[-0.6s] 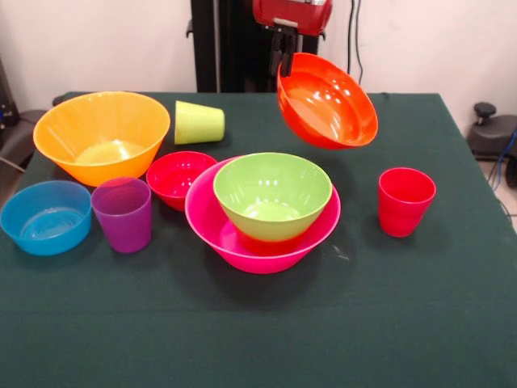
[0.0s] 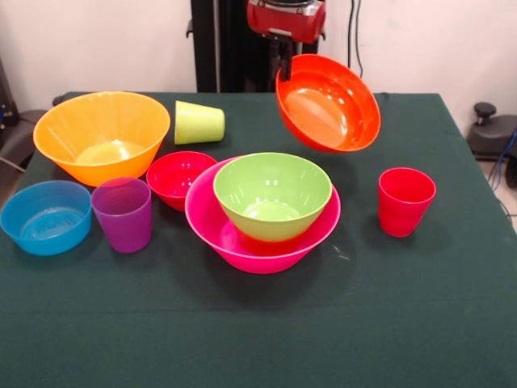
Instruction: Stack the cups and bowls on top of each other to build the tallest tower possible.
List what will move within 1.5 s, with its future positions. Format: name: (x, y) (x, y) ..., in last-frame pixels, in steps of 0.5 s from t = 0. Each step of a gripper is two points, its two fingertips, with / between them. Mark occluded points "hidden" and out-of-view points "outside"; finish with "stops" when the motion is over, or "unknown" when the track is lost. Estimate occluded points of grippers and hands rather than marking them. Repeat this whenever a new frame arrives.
orange bowl: (328, 103) (339, 107) (346, 112) (344, 113)
gripper: (281, 80)/(281, 80) (295, 85)/(295, 85) (305, 94)/(305, 94) (302, 97)/(302, 97)

